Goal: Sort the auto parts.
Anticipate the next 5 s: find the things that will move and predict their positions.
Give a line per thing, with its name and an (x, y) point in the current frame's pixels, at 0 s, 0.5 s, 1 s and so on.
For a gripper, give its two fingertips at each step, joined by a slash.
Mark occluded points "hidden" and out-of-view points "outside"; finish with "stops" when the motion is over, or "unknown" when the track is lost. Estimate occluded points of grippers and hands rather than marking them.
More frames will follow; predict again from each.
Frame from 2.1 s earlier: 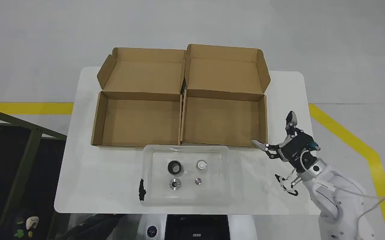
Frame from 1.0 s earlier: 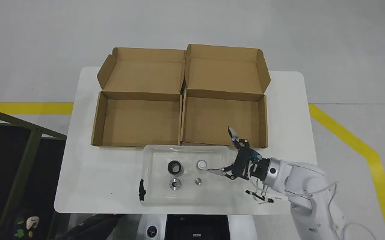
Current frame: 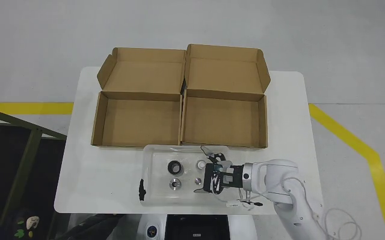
small white bottle: (202, 165) (202, 165) (202, 165) (202, 165) (201, 165) (197, 164) (191, 159) (188, 141) (193, 127) (199, 115) (202, 105)
robot's right gripper: (195, 194)/(200, 149) (196, 198)/(199, 154) (197, 194)/(201, 154) (195, 182)/(199, 156) (195, 174)/(198, 159) (192, 172)/(194, 159) (183, 167)/(185, 152) (180, 150)/(184, 133) (189, 133)/(194, 116) (192, 122)/(197, 105) (197, 109)/(202, 95)

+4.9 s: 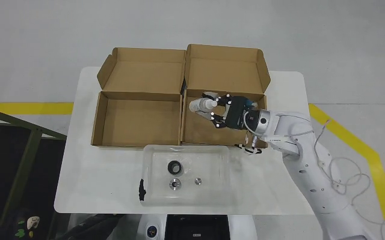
robot's right gripper: (196, 111)/(201, 97) (195, 107)/(200, 95) (195, 110)/(199, 99) (194, 112)/(197, 102) (194, 113)/(197, 103) (193, 119)/(202, 95) (190, 116)/(203, 81) (186, 142)/(194, 98) (188, 173)/(192, 126) (194, 194)/(192, 148) (196, 196)/(193, 153)

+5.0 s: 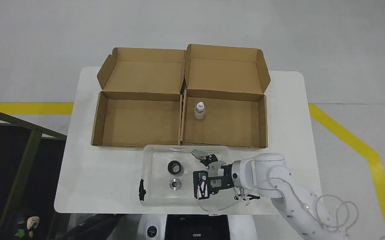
small silver metal fitting: hidden hidden hidden hidden hidden hidden hidden (192, 153) (200, 137) (205, 130) (212, 119)
robot's right gripper: (196, 196)/(193, 153) (201, 196)/(197, 155) (199, 195)/(194, 161) (197, 193)/(194, 168) (197, 188)/(195, 175) (192, 185)/(191, 179) (186, 173)/(186, 167) (187, 154)/(187, 148) (194, 140)/(195, 133) (198, 131)/(200, 124) (206, 121)/(208, 114)

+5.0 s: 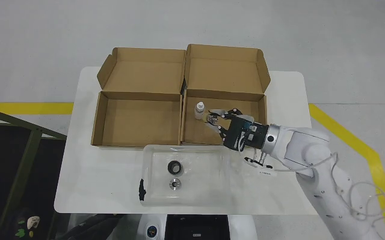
small silver metal fitting: (212, 119) (217, 113) (219, 110) (218, 110) hidden hidden hidden hidden hidden (212, 117) (212, 117)
robot's right gripper: (206, 121)/(208, 114) (211, 115)/(213, 109) (215, 112)/(217, 107) (212, 114)/(213, 109) (210, 116)/(212, 111) (209, 119)/(211, 115) (208, 121)/(211, 109) (209, 119)/(213, 101) (201, 136)/(206, 111) (177, 167)/(180, 136) (169, 179)/(168, 150)

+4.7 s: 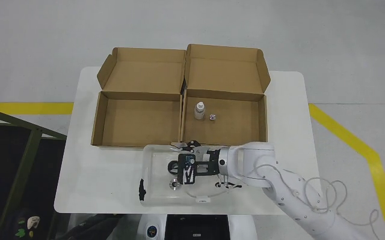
black cylindrical sleeve: (175, 168) (175, 168) (175, 168) (175, 168) (175, 168) (172, 168) (168, 167) (164, 166) (160, 162) (162, 153) (163, 145)
robot's right gripper: (172, 172)/(173, 143) (168, 182)/(167, 154) (171, 182)/(171, 154) (174, 180)/(173, 153) (173, 178)/(173, 152) (172, 179)/(172, 153) (168, 176)/(168, 159) (162, 176)/(161, 158) (158, 171)/(157, 152) (160, 163)/(160, 143) (160, 156)/(161, 137)

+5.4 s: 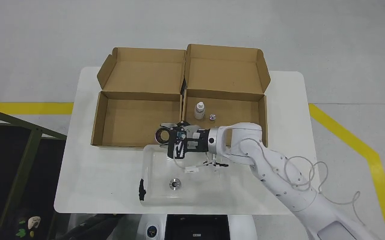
black cylindrical sleeve: (164, 136) (163, 120) (163, 113) (163, 111) stops
robot's right gripper: (161, 145)/(162, 126) (160, 127)/(163, 110) (159, 120)/(163, 104) (158, 119)/(161, 104) (160, 119)/(162, 104) (159, 118)/(162, 101) (151, 118)/(153, 98) (150, 136)/(152, 111) (158, 163)/(160, 131) (164, 186)/(162, 154) (169, 192)/(166, 163)

